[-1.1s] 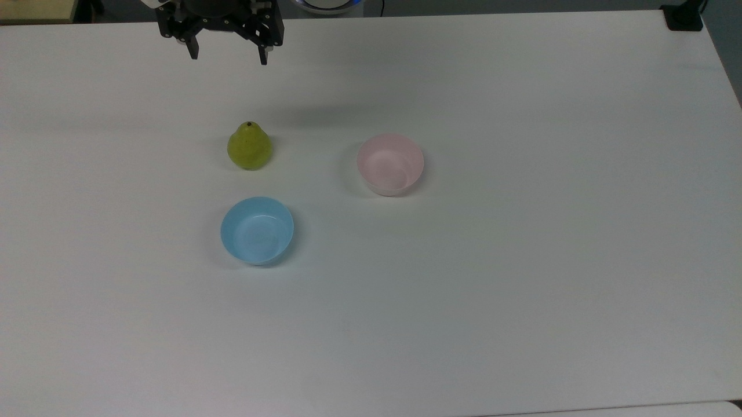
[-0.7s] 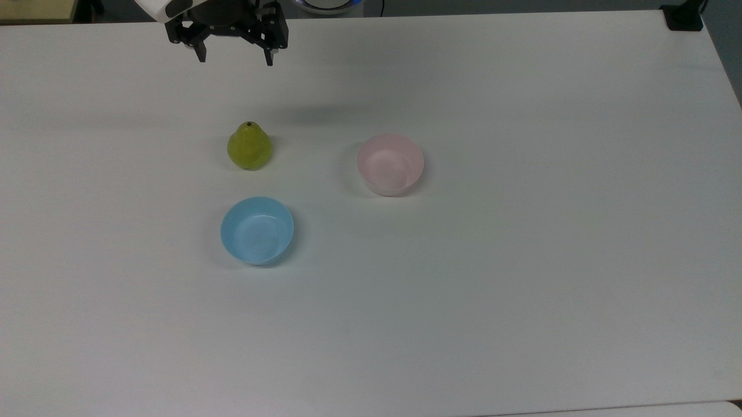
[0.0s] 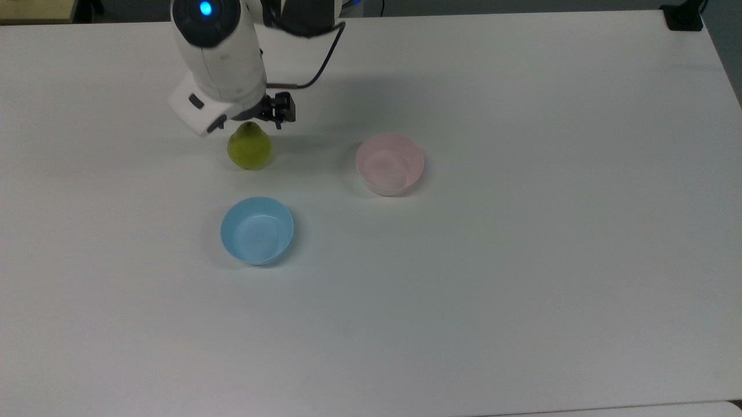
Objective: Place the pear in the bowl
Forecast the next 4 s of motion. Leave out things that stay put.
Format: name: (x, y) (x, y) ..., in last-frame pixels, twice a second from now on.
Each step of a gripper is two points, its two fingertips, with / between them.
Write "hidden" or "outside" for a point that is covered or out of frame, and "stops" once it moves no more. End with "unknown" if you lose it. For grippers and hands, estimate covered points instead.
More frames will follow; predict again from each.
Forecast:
green pear: (249, 146) (249, 146) (246, 144) (235, 107) (286, 100) (384, 125) (395, 155) (399, 166) (400, 167)
gripper: (218, 118)/(272, 119) (215, 139)/(264, 139) (219, 140)/(260, 140) (203, 104)/(250, 105) (262, 98)/(310, 95) (369, 125)/(412, 116) (371, 156)/(410, 148) (373, 167)/(419, 156) (321, 93)/(379, 87)

